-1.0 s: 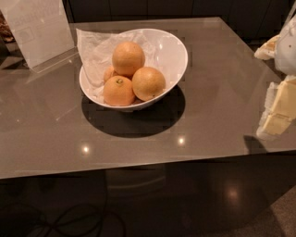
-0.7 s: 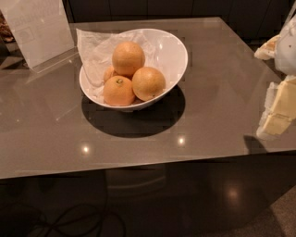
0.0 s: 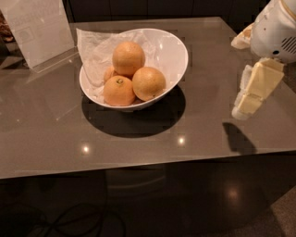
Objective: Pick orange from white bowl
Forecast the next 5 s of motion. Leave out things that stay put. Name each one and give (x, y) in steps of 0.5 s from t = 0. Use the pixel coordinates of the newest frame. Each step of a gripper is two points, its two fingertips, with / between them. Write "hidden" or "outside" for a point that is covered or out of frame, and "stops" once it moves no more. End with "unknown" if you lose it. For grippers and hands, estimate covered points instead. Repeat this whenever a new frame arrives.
robot gripper: (238, 116)/(233, 44) (210, 94)/(204, 32) (198, 86)/(191, 26) (186, 87)/(182, 33) (171, 84)/(168, 33) (160, 80)/(157, 31) (154, 77)/(150, 30) (144, 75)/(141, 31) (141, 75)/(138, 31) (137, 75)/(134, 33) (132, 75)/(131, 35)

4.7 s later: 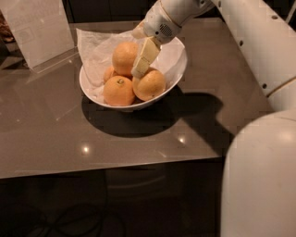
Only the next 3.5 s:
orange: (129, 59) (128, 59) (127, 58) (125, 57) (123, 55) (121, 54) (117, 52) (121, 44)
white bowl: (134, 70) (133, 70) (132, 70) (130, 69) (128, 68) (127, 68) stops
robot gripper: (136, 75)/(133, 34) (131, 76)/(129, 35) (126, 76)/(126, 37) (122, 73)/(122, 42) (119, 71)/(119, 44) (116, 70)/(117, 44) (114, 68)/(114, 41) (118, 62)/(119, 32)

